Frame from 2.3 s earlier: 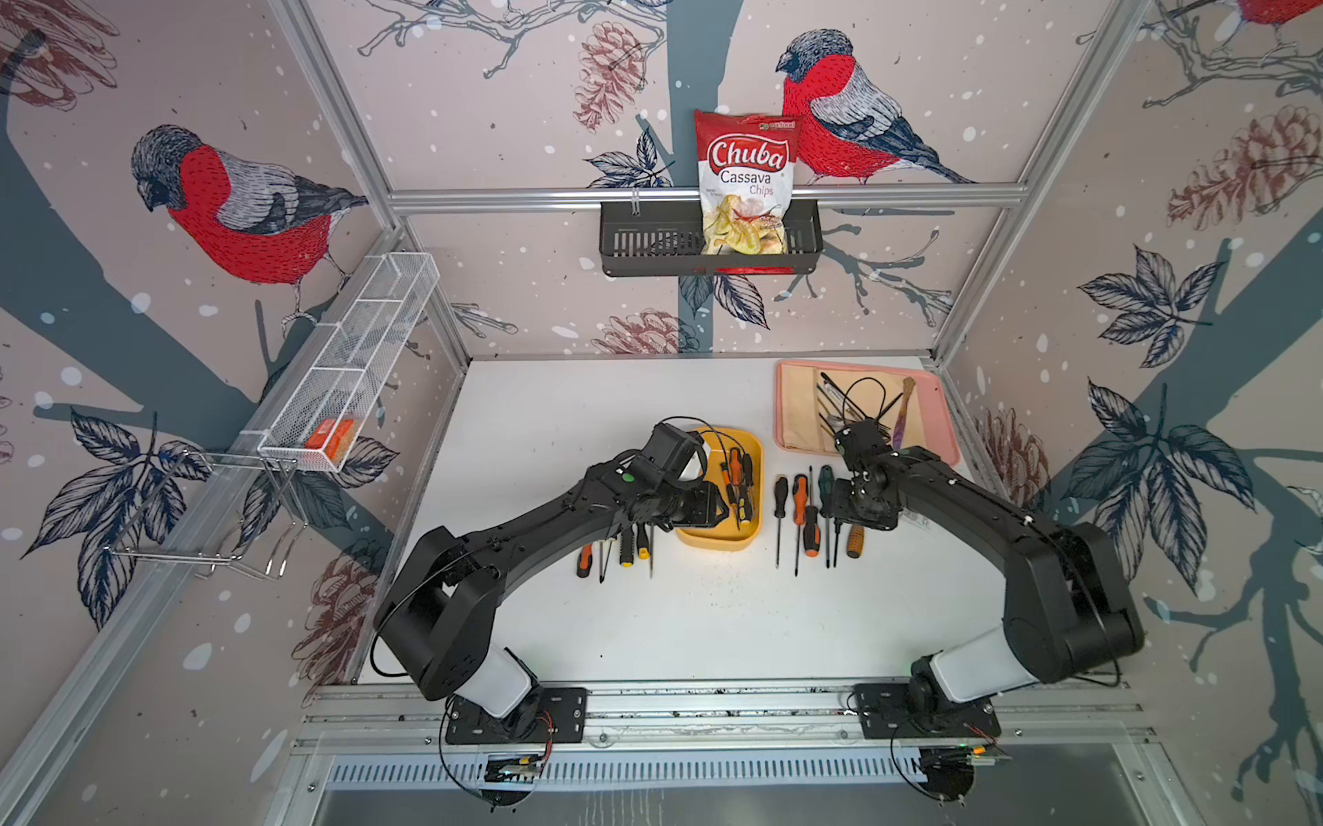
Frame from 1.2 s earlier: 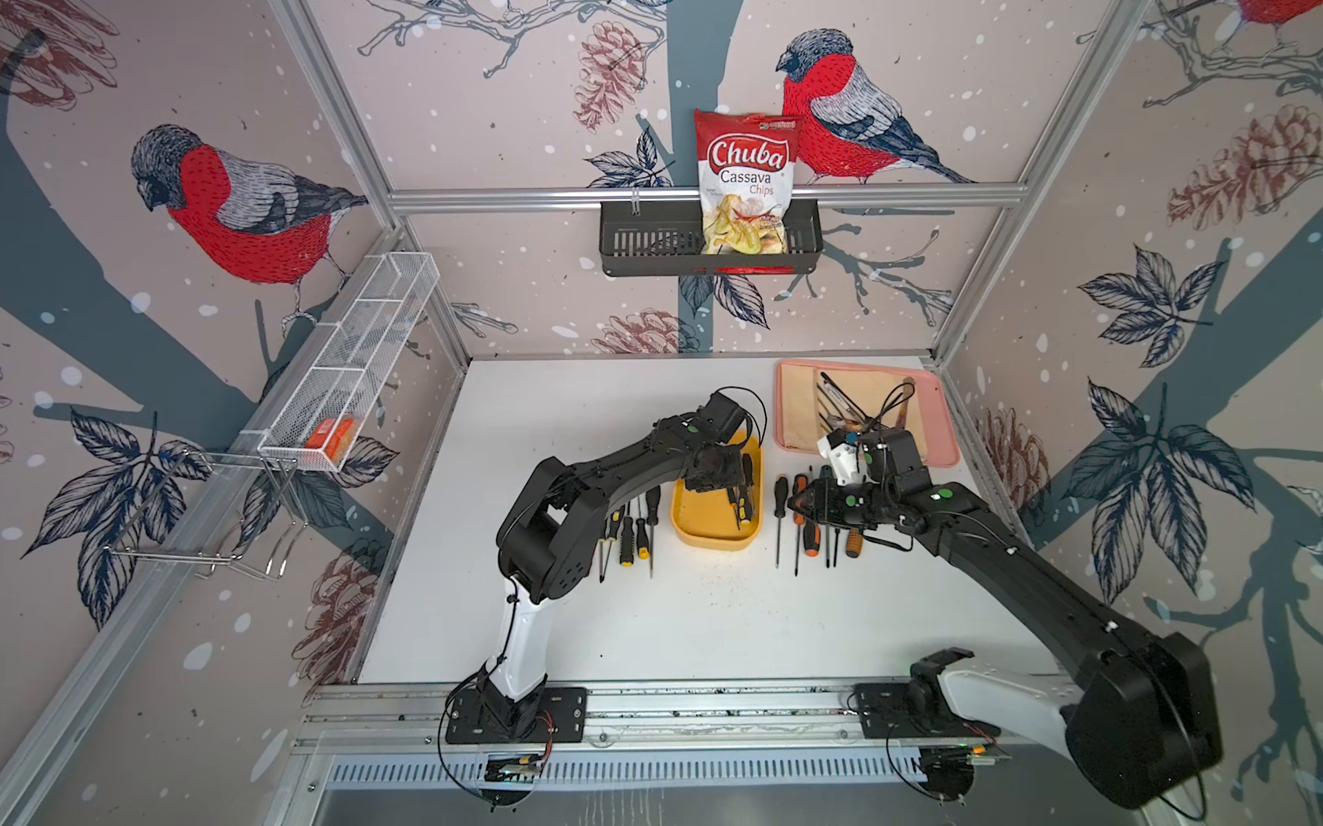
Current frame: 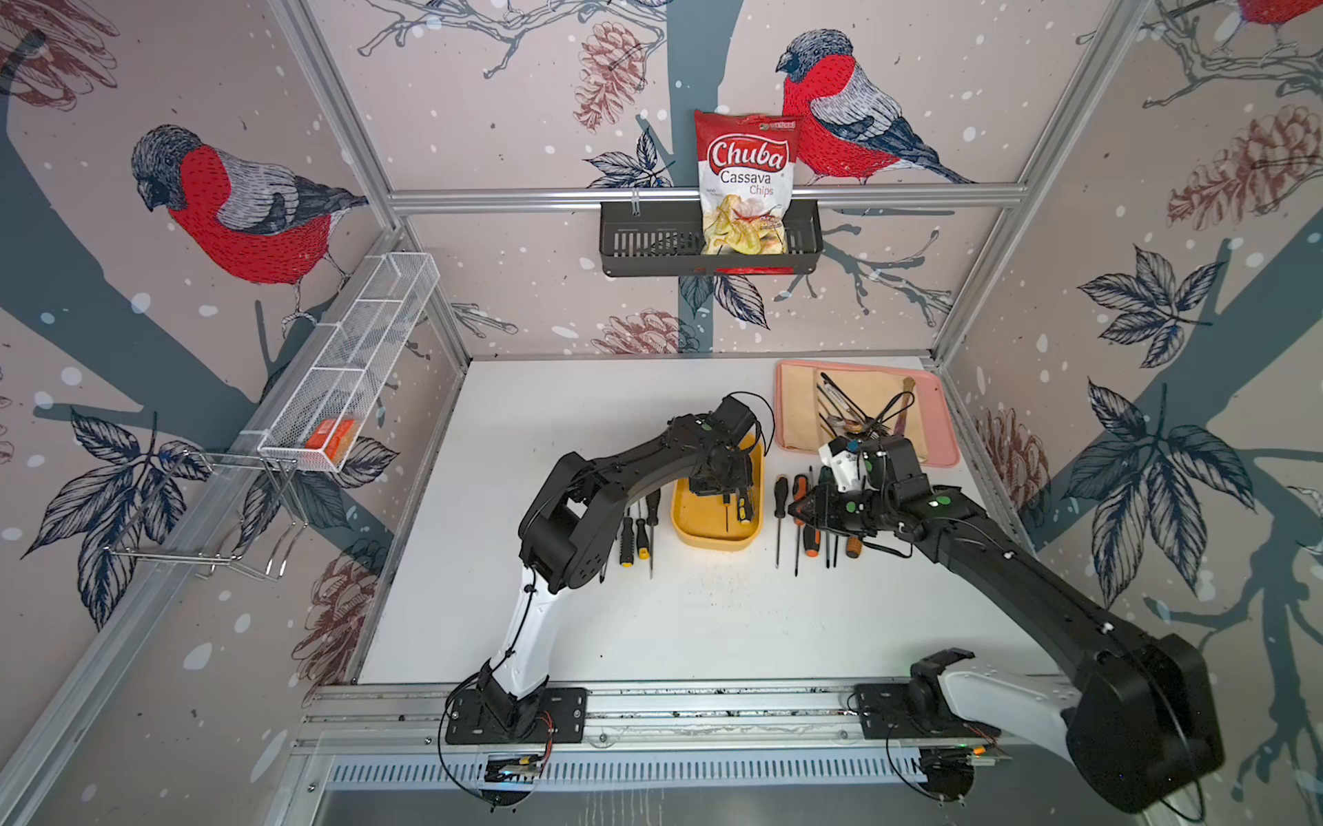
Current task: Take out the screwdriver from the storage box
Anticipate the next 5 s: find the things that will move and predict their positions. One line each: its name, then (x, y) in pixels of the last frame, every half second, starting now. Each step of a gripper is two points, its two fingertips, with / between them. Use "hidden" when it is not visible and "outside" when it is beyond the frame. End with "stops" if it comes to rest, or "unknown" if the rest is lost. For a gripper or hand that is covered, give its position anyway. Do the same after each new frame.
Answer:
slim orange and black screwdriver: (726, 489) (713, 494) (664, 511) (613, 530) (573, 546) stops
robot's left gripper: (726, 486)/(729, 486) (714, 477)/(718, 477) (653, 482)/(657, 482) (584, 509)/(587, 508) (573, 530)/(577, 530) (571, 532)/(583, 531) (576, 516)/(588, 515) (603, 501)/(618, 498) (632, 498)/(649, 494) stops
robot's right gripper: (790, 510)/(799, 512) (766, 509)/(775, 511) (727, 509)/(737, 512) (711, 512)/(721, 514) (710, 513)/(720, 515) (713, 510)/(723, 513) (718, 499)/(729, 502) (725, 480)/(738, 484) (724, 468)/(739, 472) stops

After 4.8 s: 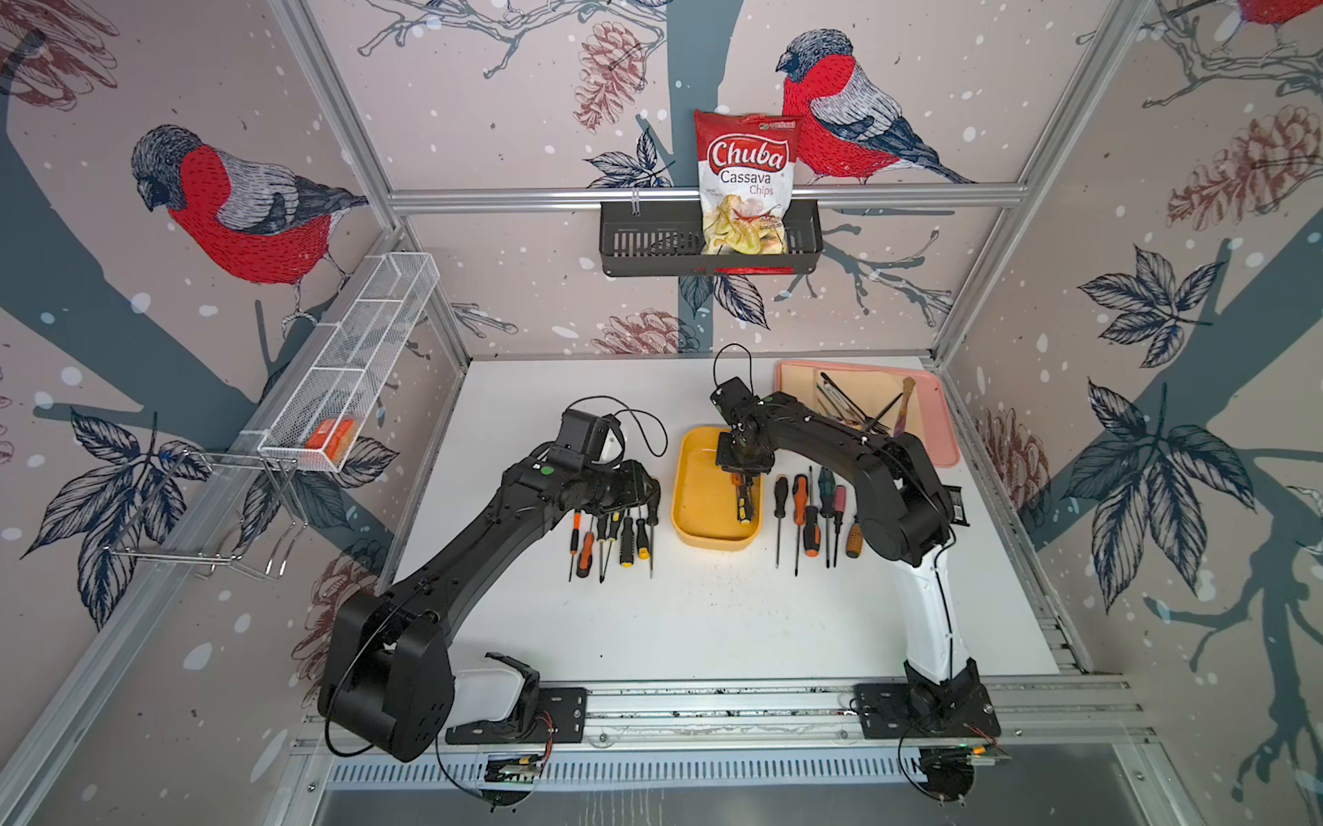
orange-handled screwdriver: (738, 483) (736, 483) (738, 477) (795, 495) (838, 511) (861, 522) stops
robot's left gripper: (639, 493)/(656, 488) (639, 494)/(656, 489) (645, 496)/(663, 491) (678, 494)/(695, 492) (716, 500)/(733, 499) (720, 501)/(738, 501) (717, 501)/(735, 501) (716, 501)/(734, 500) (715, 496)/(733, 495) (721, 495)/(740, 494) (731, 508)/(750, 507)
robot's right gripper: (728, 469)/(738, 470) (728, 473)/(733, 473) (723, 462)/(729, 463) (763, 468)/(769, 468) (852, 493)/(858, 495) (874, 511)/(881, 512) (868, 513)/(875, 515) (865, 512)/(877, 515) (859, 489)/(872, 493) (820, 488)/(831, 493) (807, 504)/(817, 508)

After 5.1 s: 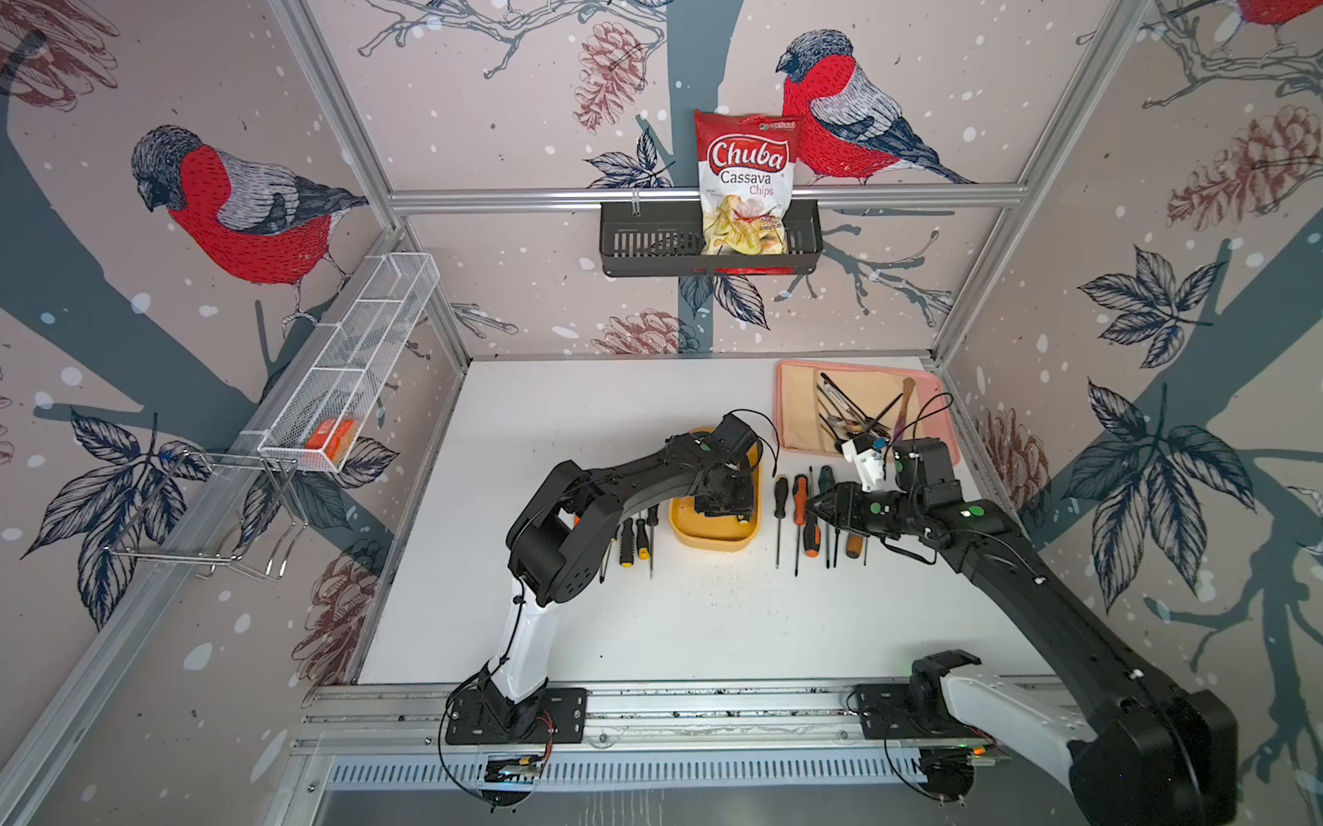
robot's left gripper: (731, 511)/(750, 509) (733, 515)/(745, 515) (728, 500)/(739, 500) (683, 498)/(694, 497) (600, 519)/(611, 517) (563, 533)/(574, 531) (562, 541)/(572, 540) (559, 544)/(575, 542) (558, 547)/(576, 546) (557, 532)/(579, 530) (603, 498)/(626, 495)
robot's right gripper: (807, 505)/(817, 508) (806, 508)/(816, 512) (804, 511)/(814, 514) (768, 516)/(777, 518) (735, 521)/(745, 522) (729, 523)/(739, 524) (734, 521)/(744, 522) (735, 522)/(745, 524) (732, 516)/(742, 518) (729, 510)/(740, 512) (742, 489)/(757, 491)

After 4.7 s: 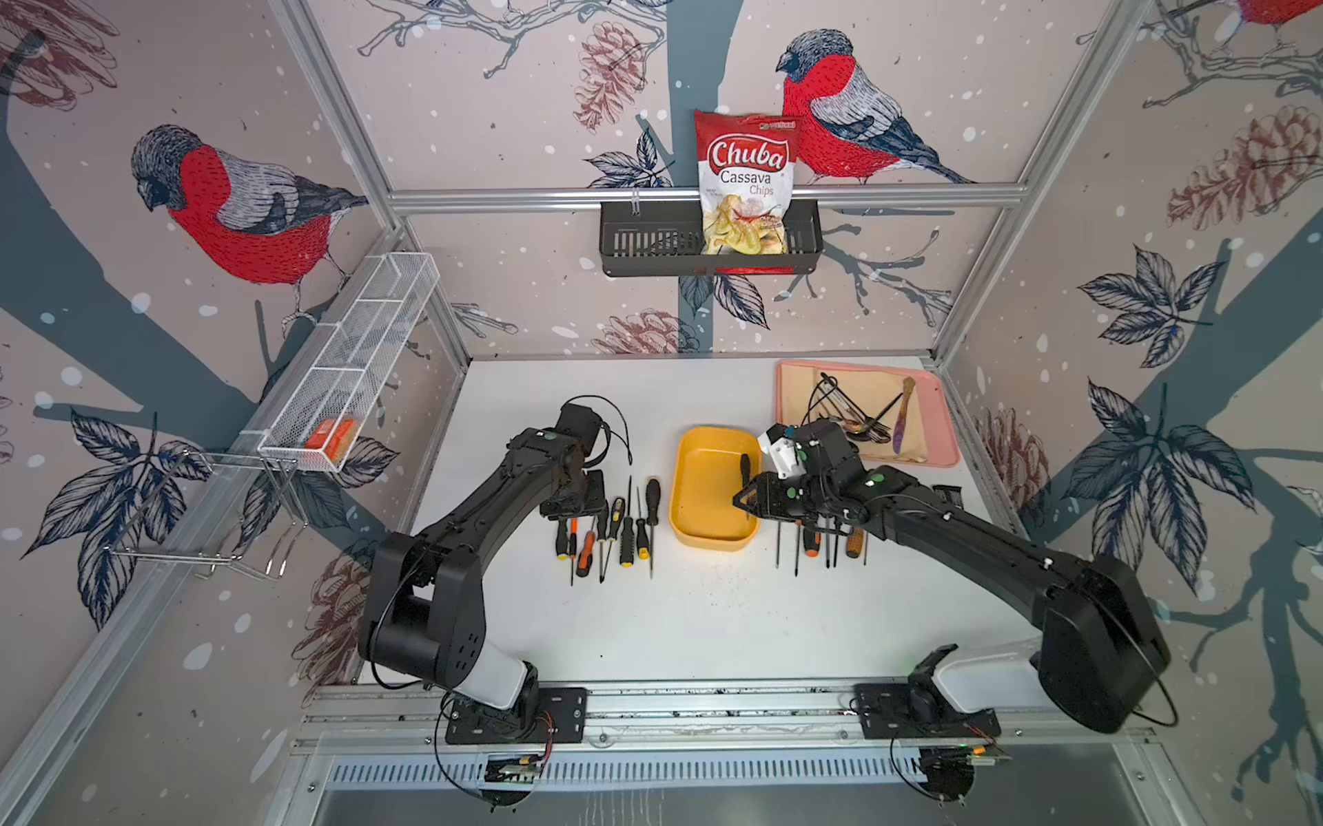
black-handled screwdriver: (746, 483) (746, 483) (746, 483) (746, 483) (738, 482) (736, 480) (751, 474) (812, 488) (862, 506) (877, 518) (883, 529)
robot's left gripper: (571, 511)/(594, 508) (627, 501)/(650, 498) (645, 513)/(670, 509) (645, 518)/(669, 515) (644, 519)/(669, 516) (645, 519)/(669, 516) (647, 516)/(672, 512) (672, 513)/(696, 511) (686, 519)/(710, 518) stops
robot's right gripper: (734, 501)/(746, 503) (741, 475)/(758, 478) (723, 467)/(741, 469) (728, 478)/(747, 482) (731, 484)/(744, 486) (733, 484)/(737, 484) (736, 465)/(740, 466) (813, 483)/(818, 484) (858, 513)/(864, 514) (884, 525)/(889, 527) (879, 531)/(887, 533)

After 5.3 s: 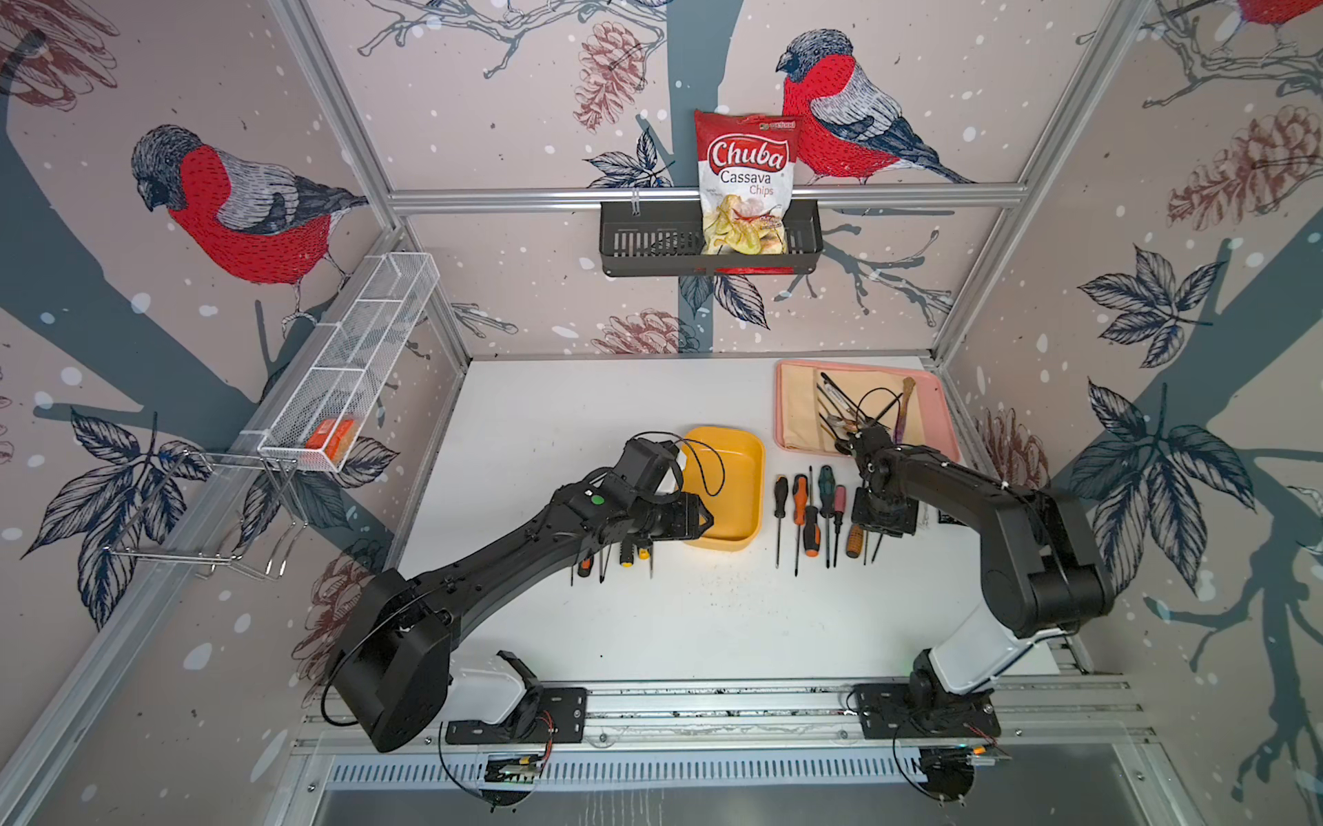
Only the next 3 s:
robot's left gripper: (687, 523)/(711, 521) (671, 506)/(698, 503) (583, 460)/(624, 452) (496, 468)/(548, 457) (504, 482)/(553, 473) (502, 468)/(551, 459) (503, 469)/(553, 460)
robot's right gripper: (876, 529)/(887, 531) (872, 504)/(888, 509) (865, 457)/(896, 470) (928, 450)/(978, 484) (919, 495)/(969, 525) (886, 475)/(937, 491) (889, 457)/(939, 473)

